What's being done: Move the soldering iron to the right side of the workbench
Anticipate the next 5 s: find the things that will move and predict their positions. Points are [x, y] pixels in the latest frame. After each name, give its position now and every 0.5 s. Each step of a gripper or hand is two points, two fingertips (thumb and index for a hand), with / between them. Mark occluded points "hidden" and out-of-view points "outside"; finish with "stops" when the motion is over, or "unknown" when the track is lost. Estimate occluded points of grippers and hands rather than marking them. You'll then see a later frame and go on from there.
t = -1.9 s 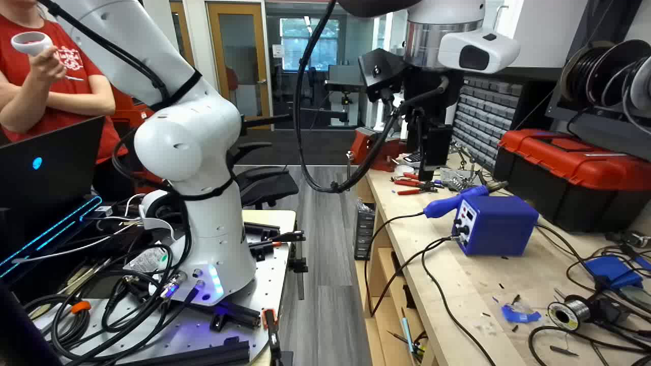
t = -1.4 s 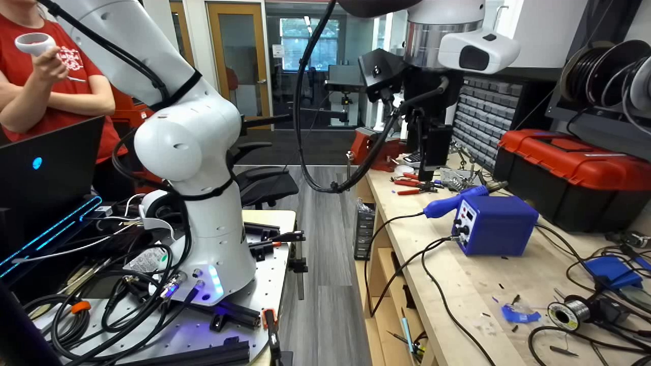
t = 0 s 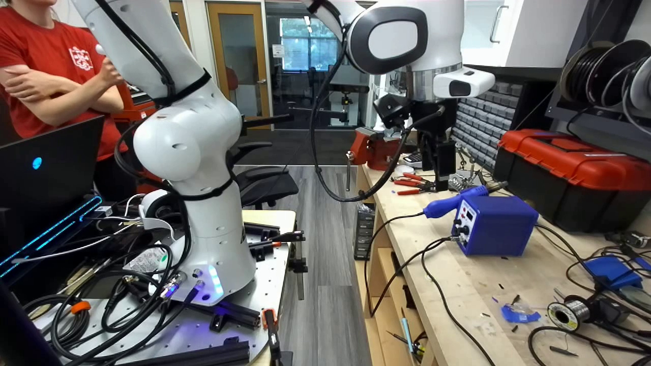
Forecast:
white handheld controller: [112, 56] [125, 54] [105, 47] [75, 51] [82, 54] [98, 56] [112, 61] [121, 66] [126, 71] [128, 76] [122, 75]
hand on the right: [113, 54]/[122, 56] [126, 51]/[136, 53] [105, 42]/[119, 44] [75, 46]/[90, 47] [83, 48]/[98, 49] [98, 52]/[112, 52] [113, 57]/[127, 56] [123, 62]/[136, 61] [127, 69]/[141, 68] [129, 74]/[143, 74] [123, 72]/[136, 73]
hand on the left: [23, 67]/[4, 73] [42, 66]/[28, 75] [36, 69]/[20, 81] [18, 71]/[3, 85] [15, 71]/[0, 86] [24, 70]/[9, 85] [36, 73]/[23, 88] [46, 78]/[33, 93] [51, 83]/[38, 97] [55, 87]/[42, 101] [55, 87]/[42, 102]
gripper: [442, 189]/[429, 171] [440, 188]/[430, 174] [439, 185]/[430, 171] [440, 185]/[430, 172] [431, 190]/[421, 177] [433, 191]/[422, 177] [444, 191]/[432, 177] [448, 196]/[437, 182] [454, 201]/[443, 186] [453, 208]/[444, 191] [451, 211]/[444, 197]

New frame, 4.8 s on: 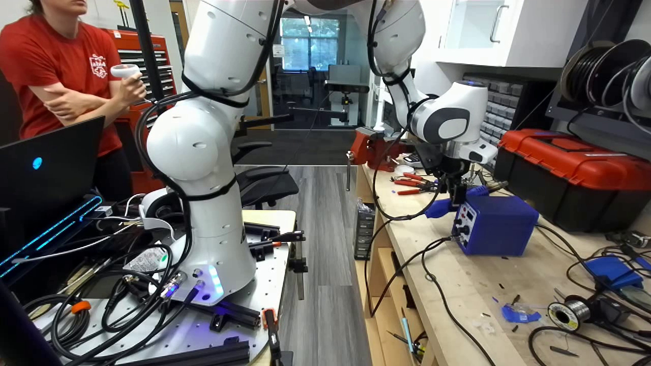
blue soldering iron: [462, 199] [463, 199] [465, 197] [472, 182] [484, 167] [496, 160] [507, 168] [512, 184] [513, 200] [502, 220] [491, 239]
white handheld controller: [127, 77] [114, 70] [97, 59] [82, 49] [68, 44] [56, 42] [53, 48] [60, 66] [68, 82] [80, 94] [91, 106]
hand on the right: [128, 75]/[141, 75] [115, 67]/[128, 68] [96, 55]/[109, 56] [80, 45]/[92, 45] [65, 40]/[79, 40] [53, 38]/[69, 39] [51, 45]/[67, 48] [58, 63]/[75, 66] [66, 79]/[84, 83] [79, 90]/[96, 95] [92, 101]/[107, 108]
hand on the left: [57, 87]/[44, 103] [52, 85]/[39, 100] [46, 82]/[35, 97] [41, 79]/[29, 95] [32, 76]/[15, 91] [23, 73]/[2, 88] [22, 72]/[2, 85] [27, 74]/[8, 83] [31, 76]/[14, 83] stops
gripper: [453, 210]/[444, 194] [452, 211]/[447, 202] [454, 209]/[449, 201] [460, 195]/[455, 188] [472, 177]/[466, 170] [485, 174]/[478, 167] [495, 180]/[488, 173] [502, 196]/[495, 189] [494, 215]/[488, 206] [478, 237]/[472, 228] [469, 254]/[463, 245]

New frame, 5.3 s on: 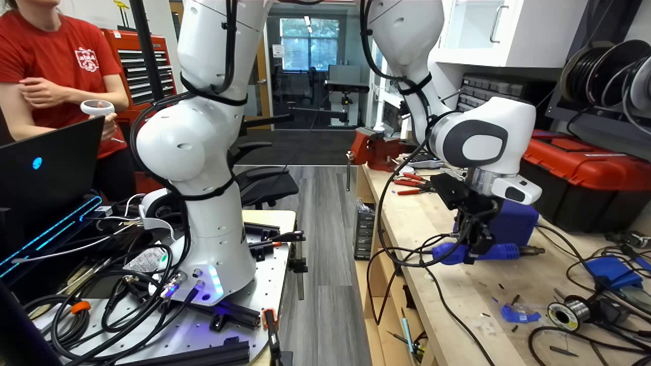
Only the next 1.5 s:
blue soldering iron: [484, 252] [484, 263] stops
white handheld controller: [99, 114] [101, 116] [87, 96] [81, 83]
hand on the right: [101, 109]/[115, 116] [103, 111]/[119, 118] [88, 91]/[107, 97] [80, 80]/[100, 85]
gripper: [468, 262]/[462, 252] [469, 273]/[462, 262] [477, 274]/[465, 255] [486, 263]/[470, 240]

